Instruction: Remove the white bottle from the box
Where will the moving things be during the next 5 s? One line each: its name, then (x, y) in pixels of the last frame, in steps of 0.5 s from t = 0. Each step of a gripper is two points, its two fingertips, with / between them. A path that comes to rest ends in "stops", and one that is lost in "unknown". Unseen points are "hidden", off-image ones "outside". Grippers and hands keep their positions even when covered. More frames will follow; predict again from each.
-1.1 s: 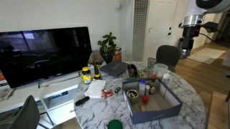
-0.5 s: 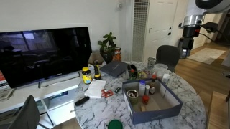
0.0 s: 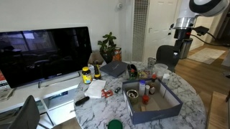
white bottle with purple cap: (142, 88) (142, 88) (142, 88) (142, 88) (142, 88) (142, 88) (142, 88) (143, 83) (135, 87) (126, 91) (119, 95)
gripper: (177, 58)/(175, 60) (160, 66)/(159, 72) (158, 72)/(157, 78) (146, 73)/(144, 79) (145, 78)/(141, 84) (144, 80)/(140, 85) (142, 82)/(140, 84) (143, 75)/(141, 79) (138, 75)/(137, 79) (123, 84)/(125, 89) (117, 85)/(118, 90)

